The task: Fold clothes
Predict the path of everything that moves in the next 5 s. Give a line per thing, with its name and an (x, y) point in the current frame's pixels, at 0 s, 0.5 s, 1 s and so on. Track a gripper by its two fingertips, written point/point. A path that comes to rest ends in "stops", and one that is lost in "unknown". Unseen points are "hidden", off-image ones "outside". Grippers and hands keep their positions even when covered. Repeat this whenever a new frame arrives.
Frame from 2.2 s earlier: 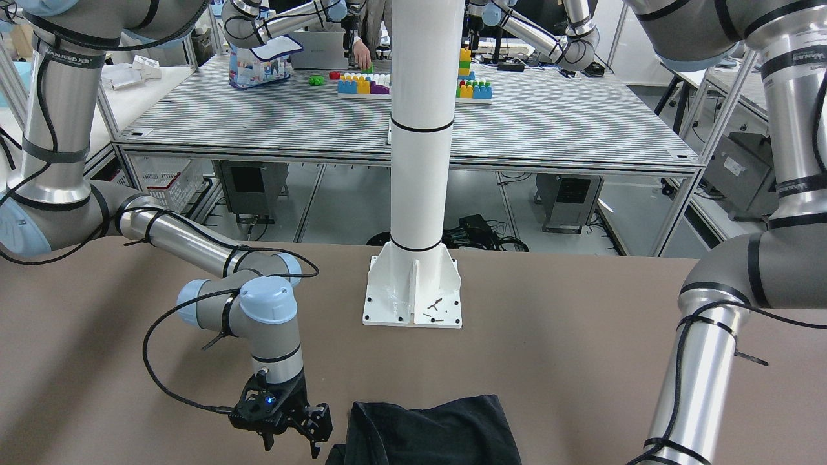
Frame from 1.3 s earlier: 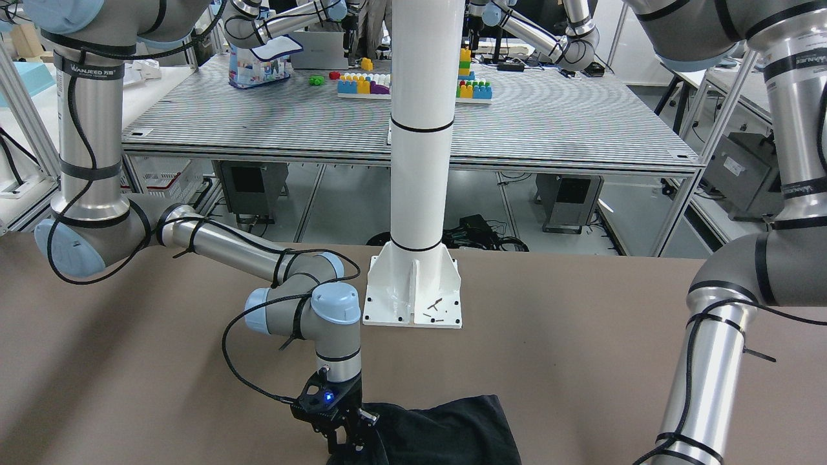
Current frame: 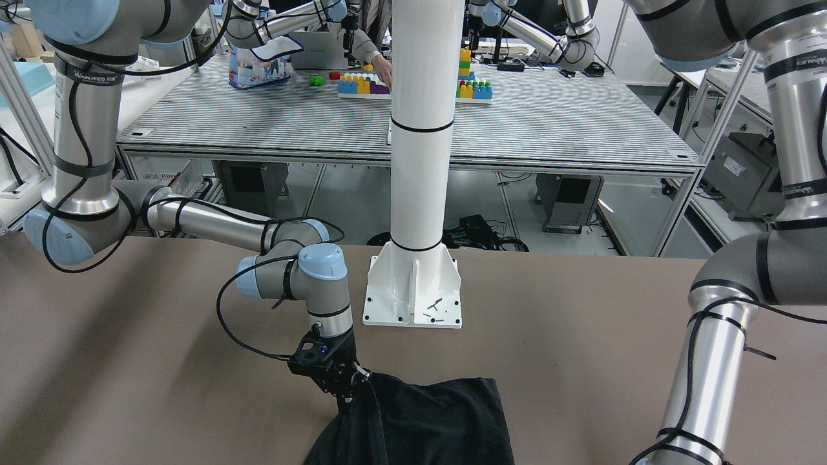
black garment: (416, 428) (417, 428) (417, 428) (417, 429) (417, 428) (417, 428) (408, 425) (401, 423) stops
left gripper: (342, 400)/(349, 399) (347, 400)/(363, 397) (351, 400)/(377, 396) (356, 400)/(388, 394) (358, 397)/(379, 393) (360, 394)/(370, 392) (344, 383)/(349, 382) (328, 381)/(343, 377) (319, 391)/(355, 379) (311, 399)/(360, 383) (304, 402)/(353, 390)

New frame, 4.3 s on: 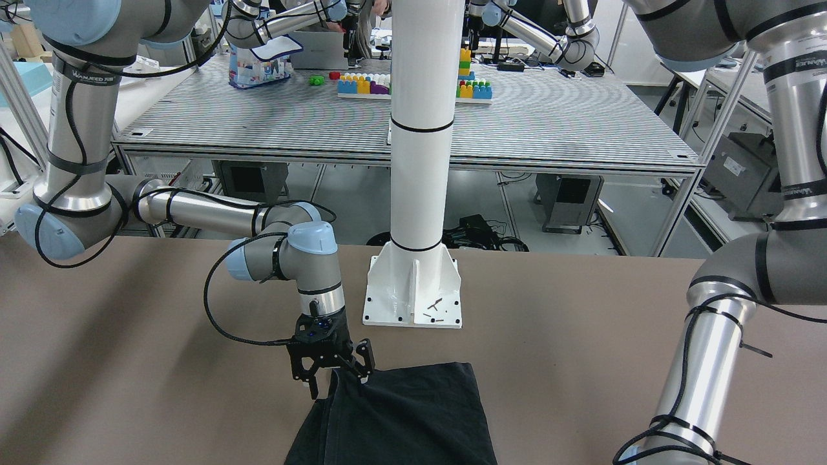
left gripper: (314, 398)/(363, 381) (307, 401)/(355, 387) (299, 404)/(347, 394) (295, 406)/(342, 398) (295, 405)/(342, 398) (296, 404)/(342, 397) (296, 402)/(343, 396) (297, 401)/(343, 395) (297, 400)/(343, 394) (298, 398)/(340, 397) (305, 399)/(342, 400)
right gripper: outside outside outside (510, 426)/(553, 430) (471, 384)/(509, 387) (452, 368)/(488, 372) (451, 366)/(477, 370) (456, 370)/(471, 372) (460, 373)/(465, 375) stops

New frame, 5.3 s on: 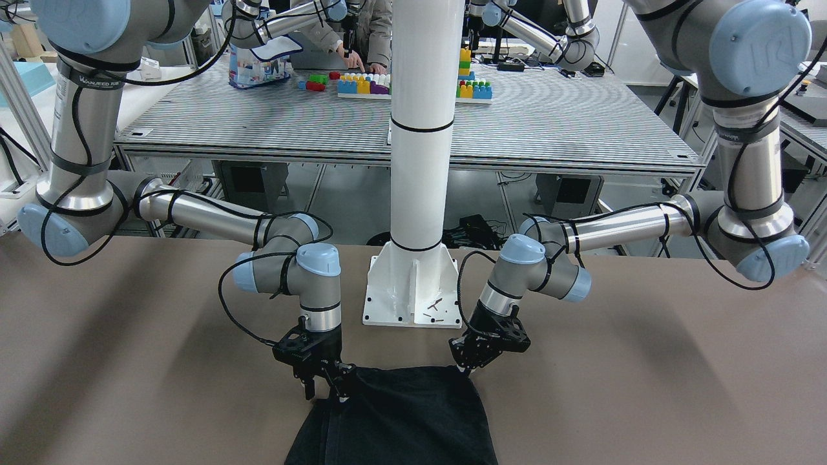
black garment: (398, 421) (399, 421) (400, 421) (400, 421) (399, 409) (394, 407) (386, 426) (378, 444) hidden hidden hidden
left gripper: (309, 399)/(344, 402) (329, 400)/(343, 403) (335, 398)/(343, 400) (337, 394)/(343, 395) (343, 361)/(349, 361) (340, 350)/(347, 348) (324, 387)/(331, 385) (307, 424)/(316, 423) outside outside outside
right gripper: (463, 373)/(467, 375) (463, 373)/(467, 375) (463, 373)/(467, 375) (463, 373)/(467, 375) (469, 357)/(473, 358) (476, 361)/(482, 362) (481, 402)/(488, 404) (486, 444)/(494, 445) outside outside outside

